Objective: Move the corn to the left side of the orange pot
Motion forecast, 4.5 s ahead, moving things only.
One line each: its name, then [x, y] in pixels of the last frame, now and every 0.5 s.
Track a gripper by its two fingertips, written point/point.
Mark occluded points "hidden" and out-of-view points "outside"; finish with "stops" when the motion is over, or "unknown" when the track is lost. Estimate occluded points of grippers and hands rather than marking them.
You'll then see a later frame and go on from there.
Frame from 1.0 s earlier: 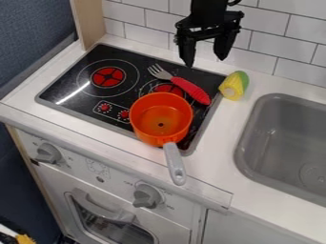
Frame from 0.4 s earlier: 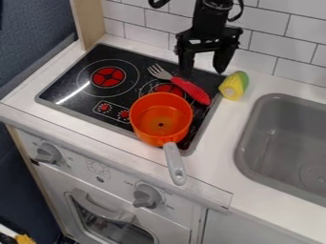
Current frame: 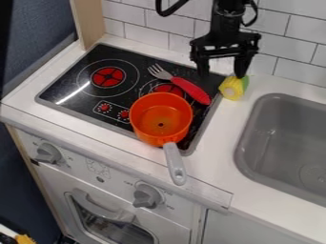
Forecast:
yellow and green toy corn: [234, 85] [235, 85] [236, 85] [231, 80] [209, 59] [163, 53] [137, 66] [111, 79] [110, 81] [116, 79]
black robot gripper: [204, 77]/[239, 78] [213, 87]/[249, 87] [219, 93]/[253, 93] [216, 91]/[247, 90] [194, 72]/[226, 66] [148, 67]/[179, 60] [123, 81]/[153, 72] [98, 95]/[127, 84] [97, 85]/[128, 75] [103, 69]/[136, 61]

